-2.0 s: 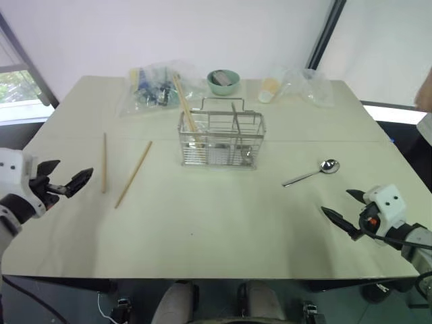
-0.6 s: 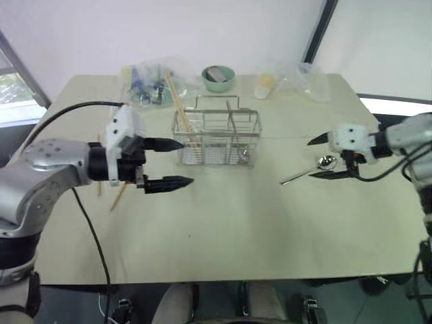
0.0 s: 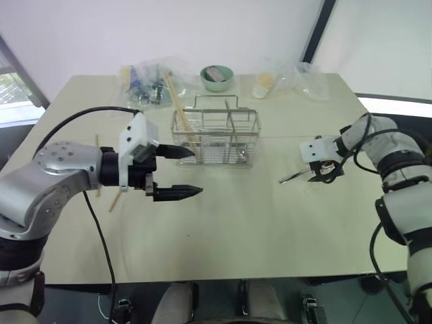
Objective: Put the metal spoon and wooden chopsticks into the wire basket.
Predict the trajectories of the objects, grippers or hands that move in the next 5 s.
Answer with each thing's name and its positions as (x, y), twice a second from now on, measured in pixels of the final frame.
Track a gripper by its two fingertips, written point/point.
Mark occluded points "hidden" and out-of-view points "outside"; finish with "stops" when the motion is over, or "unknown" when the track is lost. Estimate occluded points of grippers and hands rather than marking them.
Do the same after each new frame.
metal spoon: (311, 169) (307, 169) (301, 170) (294, 173) (267, 136) (241, 73) (240, 101) (239, 132) (245, 131) stops
left gripper: (195, 155)/(203, 190) (194, 147)/(205, 183) (193, 138)/(204, 173) (191, 129)/(203, 164) (182, 114)/(198, 147) (173, 99)/(191, 131) (127, 96)/(151, 116) (70, 93)/(102, 98) (86, 139)/(108, 142) (93, 150)/(119, 152) (101, 156)/(107, 156)
right gripper: (304, 157)/(307, 181) (299, 165)/(302, 178) (292, 169)/(293, 176) (285, 171)/(285, 175) (261, 132)/(260, 136) (240, 67)/(237, 71) (252, 71)/(245, 91) (267, 72)/(256, 112) (255, 126)/(248, 165) (258, 134)/(248, 171) (265, 134)/(254, 169)

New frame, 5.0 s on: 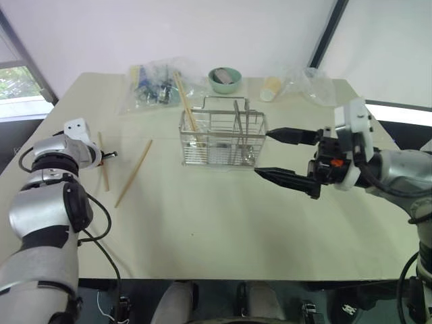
wooden chopstick: (103, 161) (93, 93) (177, 37) (192, 51) (196, 99) (192, 102) (187, 105) stops
wooden chopstick: (134, 173) (134, 173) (132, 174) (132, 174) (132, 174) (133, 174) (133, 174) (131, 167) (130, 158) (126, 20) (188, 43)
left gripper: (101, 156)/(107, 156) (88, 90)/(95, 92) (176, 23)/(180, 24) (188, 50)/(195, 51) (185, 74)/(204, 77) (154, 107)/(175, 112) (124, 141)/(146, 147) (132, 145)/(147, 148) (136, 137)/(142, 138) (108, 0)/(113, 0) (186, 26)/(190, 26)
right gripper: (265, 134)/(254, 169) (267, 136)/(254, 171) (270, 136)/(255, 167) (273, 131)/(256, 161) (274, 128)/(257, 158) (271, 135)/(255, 166) (268, 142)/(254, 173) (269, 143)/(253, 174) (270, 142)/(254, 172) (269, 142)/(254, 173) (273, 139)/(257, 169)

